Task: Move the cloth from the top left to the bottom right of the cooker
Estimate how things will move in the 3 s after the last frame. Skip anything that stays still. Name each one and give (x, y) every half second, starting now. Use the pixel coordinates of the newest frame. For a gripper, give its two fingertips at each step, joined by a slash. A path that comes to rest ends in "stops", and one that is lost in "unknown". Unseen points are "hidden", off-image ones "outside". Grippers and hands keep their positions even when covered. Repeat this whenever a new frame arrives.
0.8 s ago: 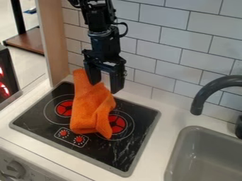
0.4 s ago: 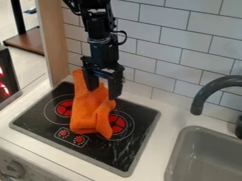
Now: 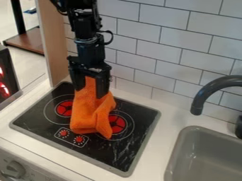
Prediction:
orange cloth: (91, 106) (92, 107) (94, 108) (96, 110) (104, 119) (109, 136) (108, 153)
black robot gripper: (80, 90)/(100, 98) (79, 99)/(99, 107) (78, 108)/(98, 115) (81, 112)/(102, 118) (88, 117)/(109, 125) (92, 132)/(112, 142) (90, 148)/(109, 162)

